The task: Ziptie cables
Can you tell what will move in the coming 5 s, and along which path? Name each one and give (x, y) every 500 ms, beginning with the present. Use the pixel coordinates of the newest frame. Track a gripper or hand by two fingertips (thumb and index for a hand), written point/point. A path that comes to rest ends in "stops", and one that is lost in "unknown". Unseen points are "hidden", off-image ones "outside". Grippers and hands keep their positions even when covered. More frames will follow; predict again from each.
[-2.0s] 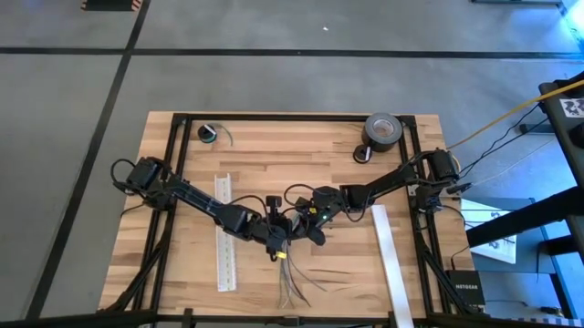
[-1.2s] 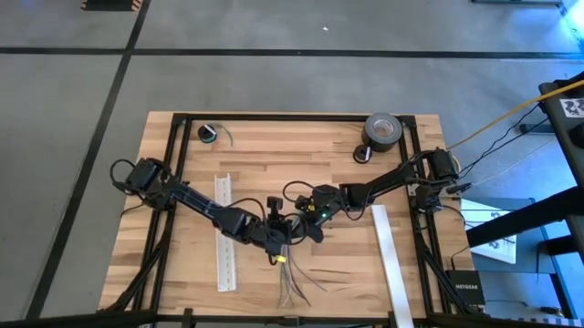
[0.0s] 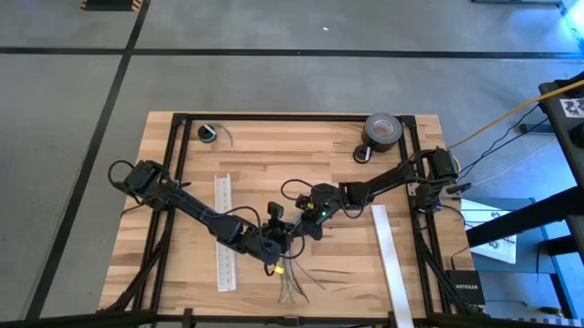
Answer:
robot's right gripper: (291, 236)/(291, 236) (294, 234)/(294, 234) (293, 237)/(293, 237) (295, 241)/(295, 240) (300, 236)/(296, 229) (295, 232)/(293, 224) (290, 235)/(288, 226) (288, 230)/(288, 229) (290, 224)/(290, 224) (294, 220)/(294, 220) (308, 227)/(308, 226)

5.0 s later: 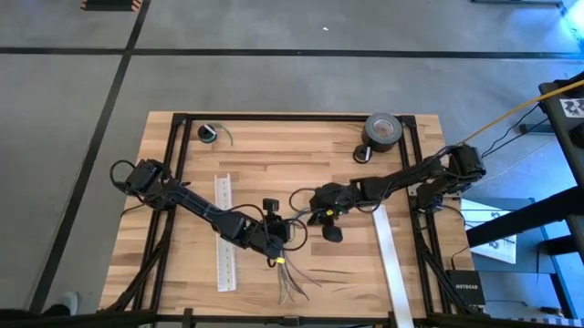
passer-by's hand: outside (64, 177)/(64, 190) (160, 85)/(160, 97) (249, 50)/(246, 60) (309, 47)/(303, 56) (388, 51)/(381, 59) (467, 56)/(458, 64) outside outside outside outside
robot's left gripper: (288, 221)/(288, 222) (289, 222)/(289, 222) (289, 222)/(289, 222) (289, 222)/(289, 222) (290, 225)/(290, 225) (292, 225)/(292, 225) (292, 223)/(291, 225) (288, 232)/(287, 240) (291, 224)/(292, 232) (295, 222)/(295, 228) (295, 224)/(295, 224)
robot's right gripper: (308, 227)/(308, 226) (296, 240)/(294, 233) (294, 239)/(291, 233) (291, 235)/(291, 234) (290, 229)/(290, 229) stops

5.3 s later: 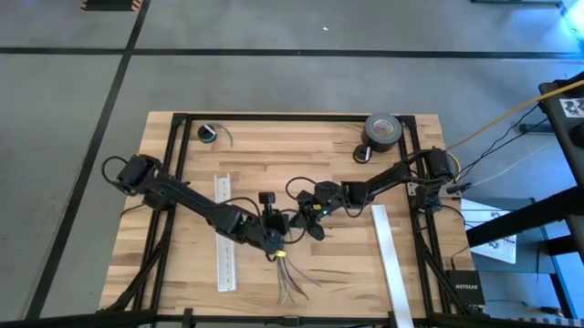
bundle of multicolored cables: (292, 250) (292, 250) (292, 250) (292, 250) (288, 241) (284, 233) stops
robot's left gripper: (288, 213)/(288, 213) (284, 204)/(284, 204) (294, 225)/(294, 232) (296, 221)/(296, 224) (283, 206)/(283, 206) (280, 201)/(280, 201) (280, 203)/(280, 203) (281, 203)/(281, 203) (281, 204)/(281, 204) (277, 201)/(277, 201) (277, 204)/(277, 212)
robot's right gripper: (289, 228)/(289, 228) (290, 229)/(290, 229) (290, 229)/(290, 229) (290, 229)/(290, 229) (291, 229)/(291, 229) (292, 226)/(292, 226) (294, 204)/(294, 204) (281, 211)/(282, 202) (273, 212)/(273, 211) (276, 218)/(276, 218) (276, 220)/(276, 220)

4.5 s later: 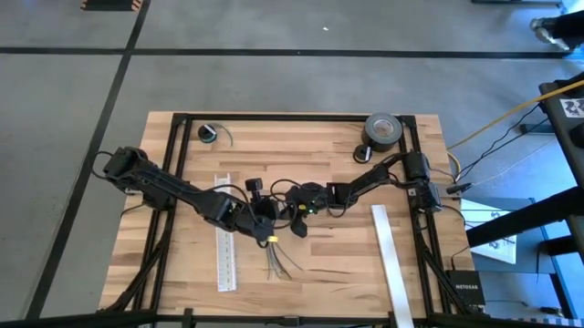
bundle of multicolored cables: (283, 231) (283, 231) (283, 231) (283, 231) (287, 232) (295, 233) stops
black zip tie: hidden hidden (276, 209) (276, 210) (280, 212) (287, 214) (287, 216) stops
robot's left gripper: (277, 201)/(277, 201) (277, 204)/(277, 212) (283, 197)/(281, 207) (286, 200)/(284, 210) (284, 208)/(283, 209) (284, 211)/(284, 212) (285, 211)/(285, 212) (286, 211)/(286, 211) (286, 211)/(286, 211) (284, 212)/(283, 212) (287, 208)/(287, 208)
robot's right gripper: (276, 218)/(276, 218) (276, 220)/(276, 220) (276, 220)/(276, 220) (272, 219)/(272, 219) (273, 219)/(273, 219) (294, 216)/(294, 215) (294, 215)/(291, 206) (287, 212)/(285, 206) (287, 210)/(286, 210) (290, 197)/(290, 197) (306, 196)/(306, 196)

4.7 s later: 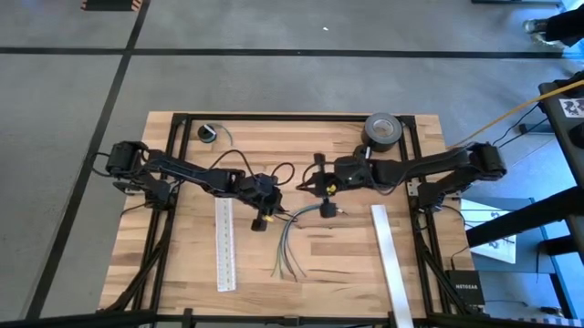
robot's left gripper: (283, 213)/(283, 213) (290, 206)/(289, 207) (295, 213)/(295, 213) (296, 215)/(296, 216) (296, 216)/(296, 216) (294, 208)/(293, 214) (296, 206)/(297, 211) (298, 204)/(299, 209) (298, 204)/(298, 205) stops
robot's right gripper: (297, 189)/(297, 189) (302, 209)/(302, 206) (292, 224)/(290, 213) (294, 228)/(289, 219) (292, 225)/(292, 225) (291, 222)/(291, 222) (290, 219)/(290, 219) (290, 218)/(290, 218) (290, 217)/(290, 217) (289, 217)/(288, 213) (303, 204)/(299, 192)

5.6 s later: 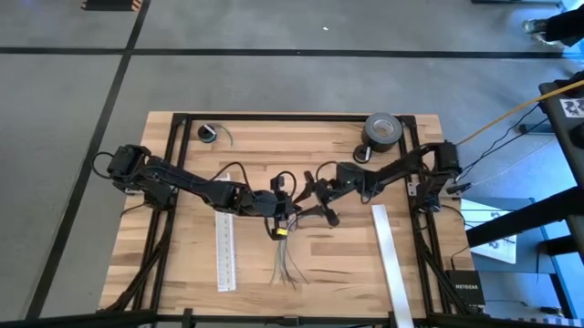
bundle of multicolored cables: (294, 237) (294, 237) (292, 234) (290, 231) (289, 231) (288, 230) stops
black zip tie: (296, 219) (295, 218) (292, 218) hidden (285, 216) (286, 214) (286, 212) stops
robot's left gripper: (301, 209)/(301, 209) (301, 209)/(301, 209) (302, 206)/(302, 206) (287, 211)/(287, 211) (283, 217)/(285, 226) (285, 205)/(288, 214) (288, 211)/(288, 211) stops
robot's right gripper: (298, 215)/(293, 205) (294, 214)/(292, 212) (290, 222)/(290, 222) (288, 219)/(288, 219) (286, 214)/(286, 214) (284, 210)/(284, 210) (283, 208)/(283, 206) (296, 209)/(294, 200) (289, 208)/(288, 200) stops

